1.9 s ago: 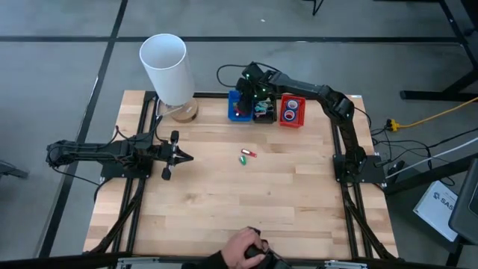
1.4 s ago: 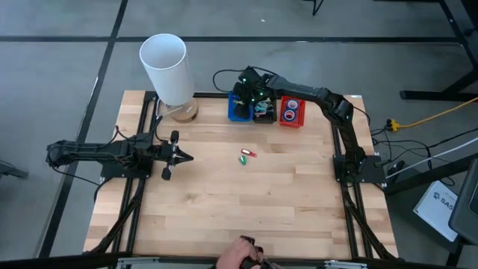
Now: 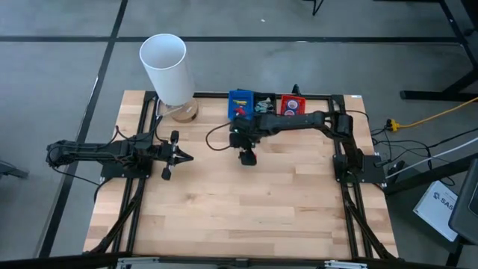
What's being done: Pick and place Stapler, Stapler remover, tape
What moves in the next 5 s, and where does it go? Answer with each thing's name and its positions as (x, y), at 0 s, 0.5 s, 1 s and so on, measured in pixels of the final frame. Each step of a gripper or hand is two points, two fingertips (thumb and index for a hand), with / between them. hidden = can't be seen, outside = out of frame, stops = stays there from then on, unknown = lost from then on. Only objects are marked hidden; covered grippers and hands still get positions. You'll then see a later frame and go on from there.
small red and silver connector: (249, 153) hidden hidden hidden hidden hidden hidden hidden (238, 103) stops
right gripper: (246, 142)/(239, 157) (249, 145)/(244, 158) (250, 150)/(249, 154) (244, 138)/(243, 142) (239, 126)/(237, 130) (238, 116)/(236, 120) (239, 106)/(237, 109) (240, 102)/(236, 108) (241, 101)/(236, 112) (260, 121)/(255, 134) (280, 141)/(274, 153)

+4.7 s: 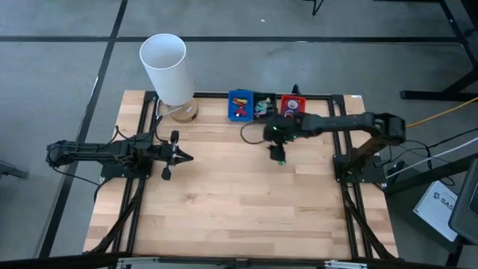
small green connector: (282, 160) hidden hidden hidden hidden hidden (246, 108) (239, 102) (236, 102) stops
right gripper: (273, 134)/(268, 148) (285, 146)/(277, 157) (285, 151)/(277, 161) (285, 156)/(278, 164) (280, 154)/(277, 158) (265, 135)/(263, 138) (248, 105)/(246, 110) (240, 101)/(238, 105) (238, 100)/(236, 105) (240, 99)/(234, 111) (246, 109)/(242, 124)
human hand: outside outside outside outside outside outside outside outside (229, 266)/(232, 253) (264, 268)/(264, 262) outside

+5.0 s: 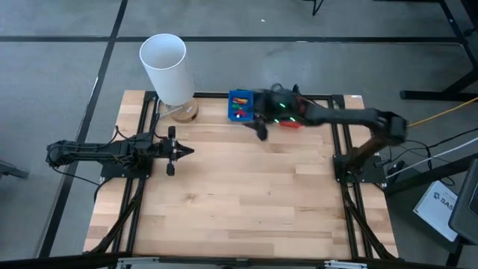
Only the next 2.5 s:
right gripper: (246, 109)/(242, 124) (278, 129)/(277, 144) (293, 129)/(292, 145) (298, 129)/(297, 146) (299, 134)/(297, 149) (300, 134)/(299, 149)

